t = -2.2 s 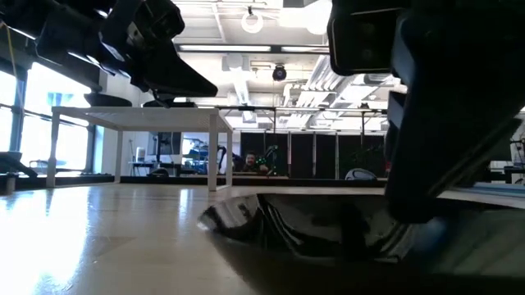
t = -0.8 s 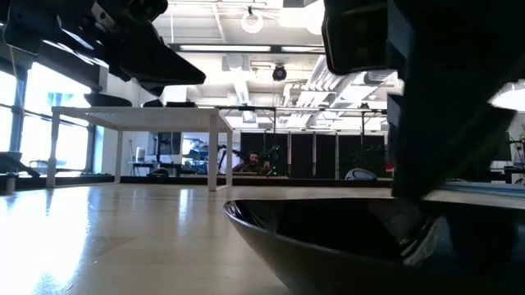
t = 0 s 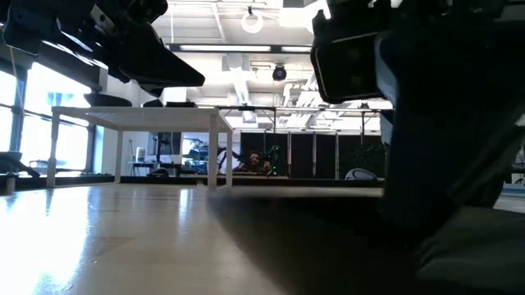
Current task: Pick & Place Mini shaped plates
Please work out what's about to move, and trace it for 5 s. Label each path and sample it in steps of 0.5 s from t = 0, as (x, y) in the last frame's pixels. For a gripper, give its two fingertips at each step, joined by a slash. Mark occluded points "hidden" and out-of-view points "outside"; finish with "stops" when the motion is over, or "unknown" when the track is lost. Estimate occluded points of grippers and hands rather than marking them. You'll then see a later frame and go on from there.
glossy black bowl: (390, 247) (207, 103) (190, 161) (179, 186) (176, 191) (176, 191) (176, 191) (176, 191) (180, 189) (180, 175) (174, 89)
robot's left gripper: (204, 79)/(204, 79) (206, 80)/(206, 80) (191, 77)/(191, 77) (189, 81)/(189, 81) (185, 69)/(185, 69) (191, 88)/(193, 86) (219, 142)/(230, 140) (206, 175)/(216, 177) (202, 189)/(206, 190) (202, 166)/(202, 166) (192, 78)/(192, 78)
robot's right gripper: (400, 232)/(400, 235) (254, 133)/(254, 133) (220, 168)/(221, 169) (208, 168)/(219, 179) (257, 134)/(259, 136) (350, 133)/(350, 133) (391, 114)/(391, 114) (396, 116)/(396, 116) stops

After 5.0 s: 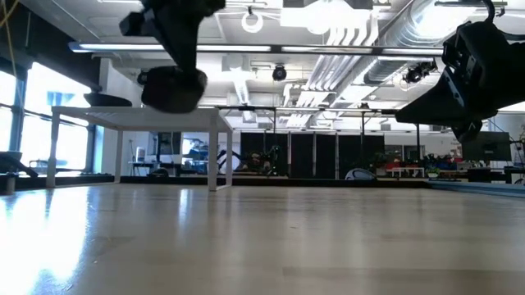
glossy black bowl: (174, 89) (139, 70) (127, 69) (116, 80) (104, 88) (110, 91) (115, 92) (112, 92) (110, 94) (108, 97) (107, 99)
robot's left gripper: (192, 78)/(192, 78) (148, 57)/(148, 57) (143, 65)/(143, 65) (130, 75)/(130, 75) (116, 85)/(116, 85) (118, 88)/(118, 88) (120, 88)/(120, 88) (119, 88)/(119, 88) (116, 88)/(117, 89) (113, 87)/(114, 89) (112, 76)/(112, 76)

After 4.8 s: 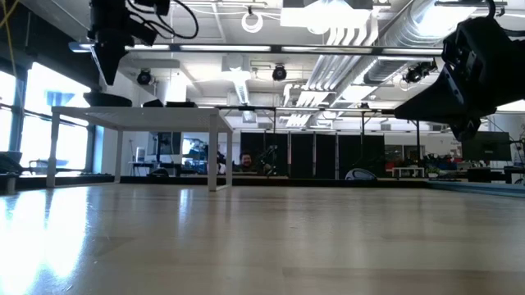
black mini shaped plate: hidden hidden hidden hidden hidden hidden hidden (43, 48) (125, 31) (189, 58) (184, 79)
robot's left gripper: (110, 85)/(111, 86) (86, 59)/(86, 59) outside outside outside outside outside outside (105, 34)/(105, 34) (175, 53)/(175, 53) (173, 76)/(173, 76)
robot's right gripper: (395, 115)/(396, 115) (395, 114)/(395, 114) (395, 112)/(395, 112) (395, 105)/(395, 105) (394, 103)/(394, 103) (394, 103)/(394, 103) (394, 103)/(394, 103) (394, 103)/(394, 103) (394, 102)/(394, 102) (394, 99)/(394, 99) (395, 96)/(395, 96)

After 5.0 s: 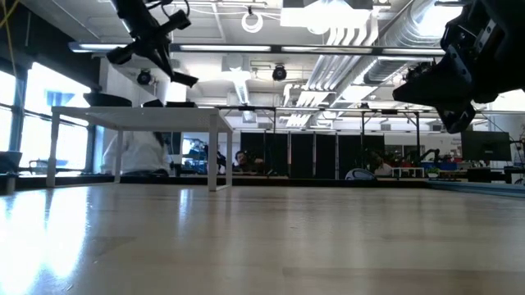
black mini shaped plate: (184, 79) (188, 92) (190, 98) (195, 101) (197, 102) (197, 102) (197, 102) (197, 102) (196, 104) (196, 105) (211, 86)
robot's left gripper: (173, 76)/(173, 76) (177, 89)/(177, 89) (176, 95)/(176, 94) (173, 92)/(180, 88) (174, 76)/(174, 76) (189, 93)/(194, 90) (188, 95)/(198, 92) (189, 98)/(195, 96) (190, 103)/(197, 101) (194, 104)/(195, 104) (201, 77)/(201, 77)
robot's right gripper: (395, 96)/(395, 96) (395, 94)/(395, 94) (395, 94)/(395, 94) (395, 94)/(395, 94) (396, 94)/(396, 94) (394, 91)/(394, 92) (388, 68)/(388, 68) stops

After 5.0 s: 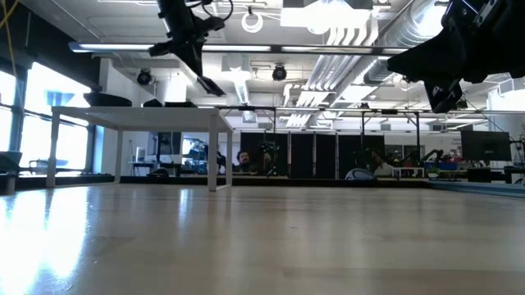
black mini shaped plate: (211, 86) (196, 90) (188, 97) (186, 101) (185, 102) (187, 103) stops
black mini shaped plate: (180, 105) (180, 105) (180, 105) (180, 105) (181, 105) (184, 105) (191, 105) stops
robot's left gripper: (201, 77)/(201, 77) (179, 82)/(179, 82) (178, 91)/(178, 91) (172, 93)/(173, 92) (170, 93)/(177, 91) (186, 102)/(186, 101) (198, 103)/(198, 103) (196, 95)/(196, 95) (239, 49)/(239, 49) (238, 51)/(238, 51) (214, 60)/(214, 60)
robot's right gripper: (388, 64)/(388, 64) (389, 63)/(389, 63) (389, 63)/(389, 63) (389, 63)/(389, 63) (389, 63)/(389, 63) (389, 63)/(389, 63) (389, 63)/(389, 63) (389, 63)/(389, 63) (385, 69)/(385, 69) (356, 82)/(356, 82) (365, 80)/(365, 80)

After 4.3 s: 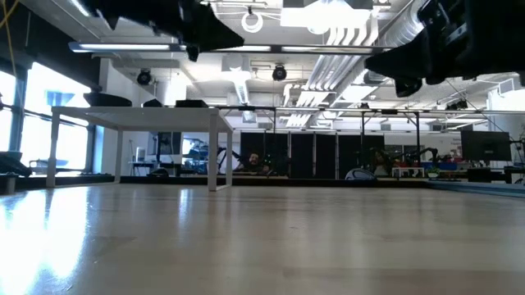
robot's left gripper: (245, 42)/(245, 42) (227, 59)/(227, 59) (191, 57)/(191, 57) (166, 70)/(166, 70) (149, 78)/(149, 77) (140, 81)/(140, 81) stops
robot's right gripper: (366, 64)/(366, 64) (357, 77)/(357, 77) (373, 77)/(373, 77) (373, 77)/(373, 77) (378, 90)/(378, 90) (392, 95)/(392, 95) (398, 88)/(398, 88) stops

